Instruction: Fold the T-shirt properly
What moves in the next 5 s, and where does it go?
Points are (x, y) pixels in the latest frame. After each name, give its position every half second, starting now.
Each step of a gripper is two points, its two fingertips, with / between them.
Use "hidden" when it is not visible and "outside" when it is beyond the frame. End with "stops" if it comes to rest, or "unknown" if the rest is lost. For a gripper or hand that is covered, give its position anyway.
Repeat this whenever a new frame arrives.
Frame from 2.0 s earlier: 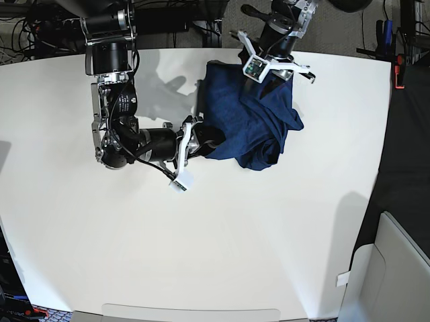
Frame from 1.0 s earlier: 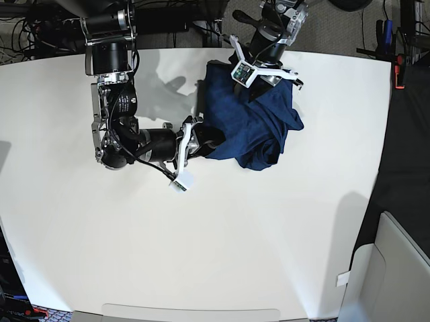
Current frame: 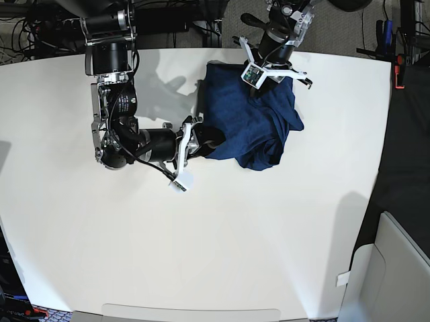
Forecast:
navy blue T-shirt: (249, 114) (255, 115) (257, 114) (258, 114) (259, 114) (259, 114) (251, 116) (240, 117) (232, 117) (232, 117) (225, 123)
robot's left gripper: (257, 96)/(254, 94) (298, 108)/(297, 107) (308, 90)/(307, 90) (322, 98)/(315, 97) (300, 87)/(292, 84) (288, 76)/(288, 75) (289, 93)/(288, 93) (290, 117)/(289, 117) (280, 145)/(279, 144) (334, 125)/(333, 125) (347, 121)/(346, 121)
robot's right gripper: (221, 133)/(213, 141) (221, 133)/(213, 141) (228, 155)/(219, 164) (234, 160)/(225, 169) (234, 172)/(223, 181) (242, 152)/(239, 157) (225, 132)/(222, 136) (197, 113)/(194, 117) (164, 121)/(161, 125) (236, 108)/(233, 113) (256, 86)/(254, 90)

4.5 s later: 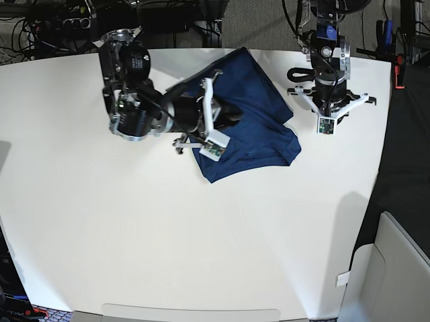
navy blue T-shirt: (232, 117) (225, 123) (217, 128) (210, 133) (209, 133) (208, 133) (203, 136) (146, 157) (124, 164) (116, 167) (115, 168)
robot's left gripper: (334, 125)/(333, 125) (347, 121)/(346, 121) (348, 123)/(347, 123) (361, 115)/(360, 115) (359, 115)/(359, 115) (351, 115)/(350, 115) (351, 115)/(350, 115) (350, 115)/(350, 115) (350, 112)/(349, 112) (349, 104)/(348, 104) (350, 104)/(349, 104)
robot's right gripper: (236, 108)/(233, 113) (256, 86)/(254, 90) (253, 90)/(251, 94) (226, 105)/(224, 108) (211, 122)/(209, 126) (252, 111)/(250, 115) (229, 110)/(227, 114) (172, 141)/(170, 145) (153, 149)/(150, 152) (145, 157)/(142, 161) (161, 158)/(158, 162)

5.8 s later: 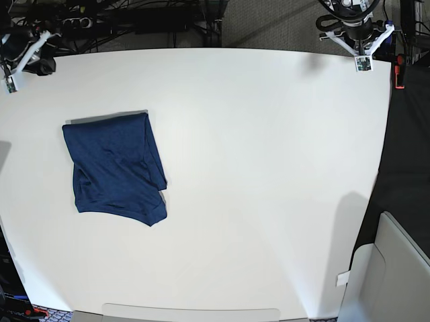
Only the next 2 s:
robot's left gripper: (369, 59)/(368, 59) (355, 16)/(354, 16) outside outside outside
robot's right gripper: (57, 68)/(53, 70) outside outside (152, 8)/(149, 9) (153, 13)/(149, 13)

